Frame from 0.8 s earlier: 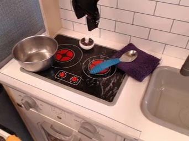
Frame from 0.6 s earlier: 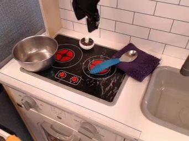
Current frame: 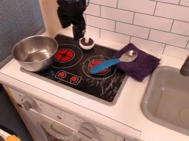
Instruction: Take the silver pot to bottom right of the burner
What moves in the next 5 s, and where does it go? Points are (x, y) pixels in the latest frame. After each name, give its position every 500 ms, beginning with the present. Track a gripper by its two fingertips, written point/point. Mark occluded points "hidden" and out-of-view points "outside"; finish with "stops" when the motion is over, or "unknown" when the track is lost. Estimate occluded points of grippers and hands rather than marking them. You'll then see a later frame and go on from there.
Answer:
silver pot: (35, 53) (35, 53) (35, 53) (34, 53) (35, 52) (36, 50) (42, 39) (58, 35) (81, 52) (103, 73) (110, 82)
black robot gripper: (65, 27)/(76, 39) (49, 35)/(61, 46) (48, 43)/(58, 53) (46, 51)/(55, 60) (46, 58)/(52, 64) (48, 61)/(50, 63) (53, 51)/(56, 53) (68, 51)/(71, 54) (86, 73)/(89, 78) (101, 100)/(102, 107) (107, 107)/(109, 116)

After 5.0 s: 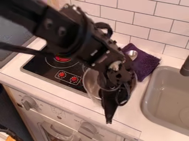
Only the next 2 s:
black robot gripper: (107, 107)/(109, 116) (104, 98)/(107, 111) (103, 90)/(106, 104) (101, 69)/(103, 82) (100, 56)/(102, 68)

